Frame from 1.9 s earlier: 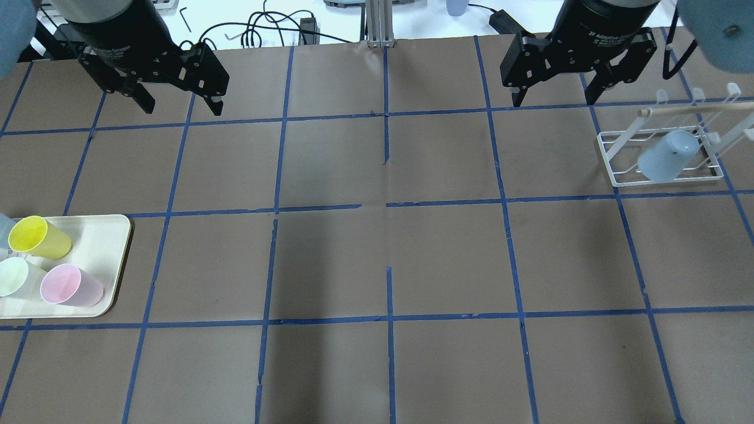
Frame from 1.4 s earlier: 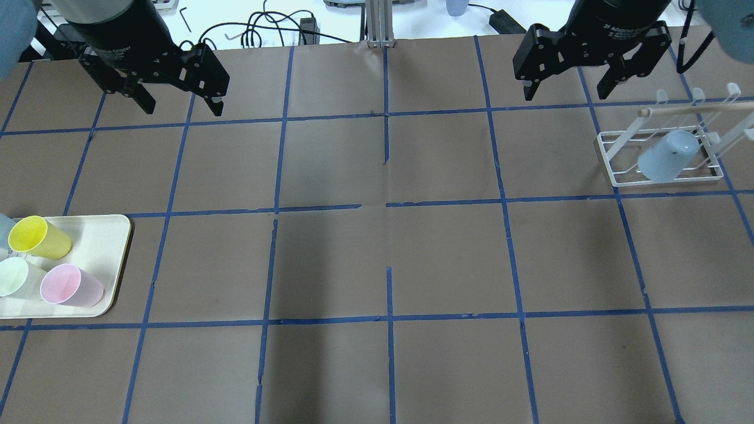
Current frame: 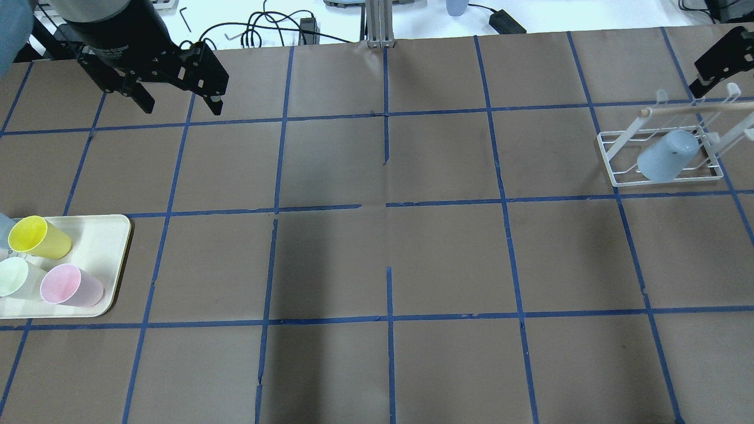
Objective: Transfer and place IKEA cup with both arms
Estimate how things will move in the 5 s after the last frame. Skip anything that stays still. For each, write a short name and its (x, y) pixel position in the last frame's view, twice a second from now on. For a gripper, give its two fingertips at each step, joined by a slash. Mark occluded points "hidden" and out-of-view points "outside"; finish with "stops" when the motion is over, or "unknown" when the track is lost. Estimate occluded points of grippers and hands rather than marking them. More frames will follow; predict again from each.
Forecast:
light blue cup: (667, 157) (667, 157) (667, 157) (667, 157) (667, 157) (666, 157) (666, 158) (673, 152) (685, 144) (702, 139) (673, 134)
robot's right gripper: (695, 93)/outside (672, 127)/(723, 118) (664, 142)/(710, 135) (661, 144)/(707, 139) (656, 149)/(701, 144) (654, 151)/(698, 147) (657, 153)/(688, 150) (660, 149)/(691, 146) (672, 139)/(705, 135) (699, 128)/(738, 125) (667, 124)/(710, 123)

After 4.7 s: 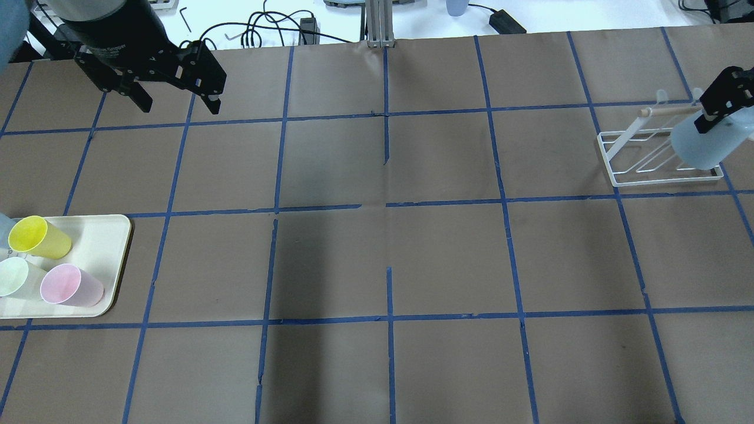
light blue cup: (710, 138) (642, 134) (538, 139) (460, 139) (410, 117) (395, 105) (381, 92) (374, 95) stops
robot's left gripper: (152, 108)/(215, 109) (154, 108)/(212, 101) (183, 119)/(226, 100) (251, 132)/(270, 99) (292, 125)/(290, 87) (313, 130)/(302, 91) (345, 149)/(331, 107) (356, 146)/(336, 97) (371, 148)/(354, 102) (374, 142)/(361, 106) (376, 138)/(364, 106)
robot's right gripper: (700, 127)/(741, 125) (629, 122)/(671, 122) (520, 126)/(559, 137) (446, 115)/(478, 146) (405, 84)/(429, 130) (389, 61)/(404, 114) (385, 59)/(398, 113) (379, 64)/(393, 117) stops

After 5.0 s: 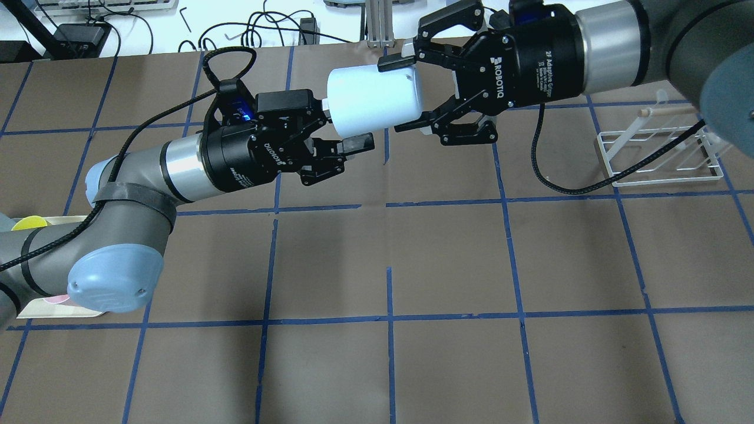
light blue cup: (373, 100) (373, 101) (373, 101) (371, 99) (372, 101) (376, 113) (373, 128) (339, 159) (259, 173) (179, 187) (103, 201)
robot's left gripper: (376, 138)/(364, 107) (376, 134)/(366, 106) (376, 128)/(370, 110) (374, 119)/(373, 117) (375, 121)/(374, 119) (375, 132)/(375, 130) (372, 148)/(373, 146) (328, 173)/(329, 172) (239, 187)/(241, 186) (144, 193)/(146, 193) (84, 198)/(86, 198)
robot's right gripper: (378, 68)/(393, 121) (378, 69)/(393, 122) (378, 69)/(393, 123) (380, 62)/(398, 128) (384, 45)/(404, 123) (421, 23)/(443, 98) (465, 79)/(505, 130) (521, 123)/(575, 151) (534, 138)/(596, 150) (511, 123)/(575, 128) (510, 111)/(574, 113)

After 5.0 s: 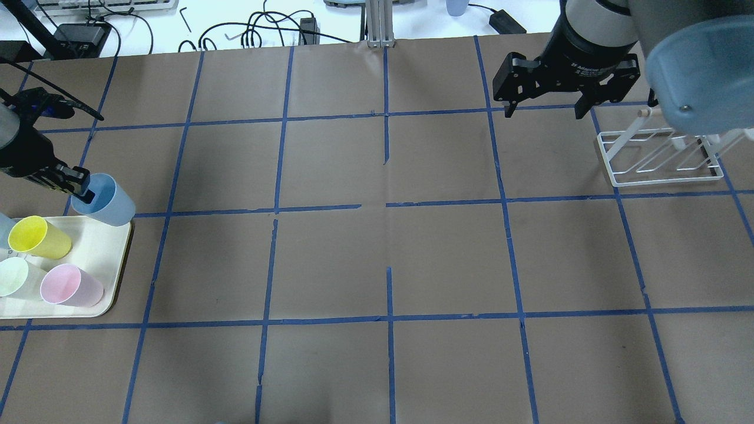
light blue cup: (104, 200) (88, 211) (81, 220) (88, 224) stops
robot's left gripper: (87, 198)/(88, 198) (59, 208)/(60, 208) (68, 215)/(69, 215) (76, 220)/(77, 220) (66, 216)/(86, 223) (56, 207)/(79, 214) (84, 164)/(119, 168) (149, 140)/(200, 142) (153, 142)/(211, 141) (159, 134)/(219, 131) (159, 128)/(218, 128)
robot's right gripper: (510, 111)/(574, 113) (510, 116)/(574, 116) (512, 120)/(578, 120) (514, 100)/(581, 100) (515, 102)/(582, 102) (512, 87)/(578, 87) stops

